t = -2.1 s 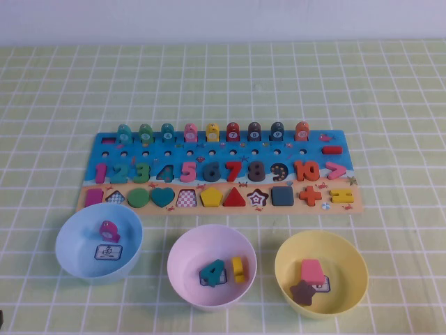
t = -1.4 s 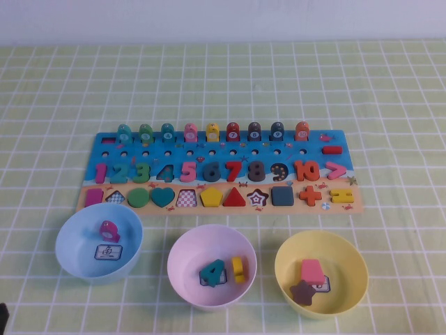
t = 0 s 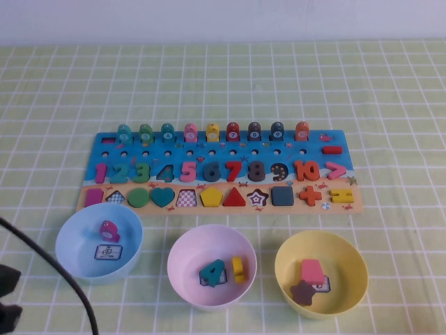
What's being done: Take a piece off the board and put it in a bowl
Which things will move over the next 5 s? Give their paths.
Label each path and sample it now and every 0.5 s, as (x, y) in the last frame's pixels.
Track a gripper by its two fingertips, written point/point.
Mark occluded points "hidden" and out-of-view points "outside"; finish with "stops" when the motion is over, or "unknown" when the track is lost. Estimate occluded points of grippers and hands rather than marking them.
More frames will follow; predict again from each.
robot's left gripper: (9, 282)/(9, 282) (24, 182)/(25, 182) (93, 144)/(112, 161) (99, 78)/(115, 100) (126, 124)/(148, 131) (140, 119)/(160, 122) (133, 121)/(153, 125) (137, 122)/(157, 126) (139, 125)/(157, 129) (136, 124)/(154, 127) (141, 131)/(159, 134)

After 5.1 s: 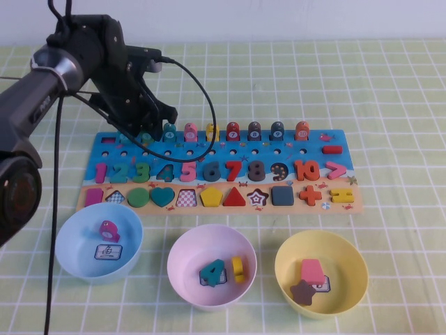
robot's left gripper: (142, 134)/(159, 136) (138, 131)/(156, 134) (141, 131)/(154, 133) (141, 130)/(153, 132) (146, 114)/(158, 117) (139, 111)/(158, 116) (139, 117)/(158, 122) (139, 124)/(158, 128) (138, 126)/(157, 129) (140, 131)/(157, 134) (144, 132)/(154, 134)

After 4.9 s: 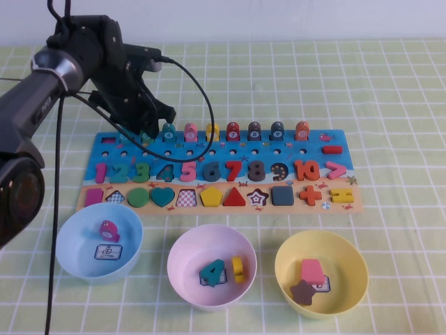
green fish peg: (146, 133) (147, 131) (144, 109) (125, 148) (101, 217) (98, 242) (104, 254) stops
robot's left gripper: (144, 132)/(154, 134) (143, 127)/(154, 129) (140, 105)/(152, 109) (128, 125)/(140, 131) (86, 231)/(100, 236) (90, 236)/(103, 240) (97, 246)/(109, 250) (95, 251)/(121, 261) (52, 188)/(77, 198) outside outside

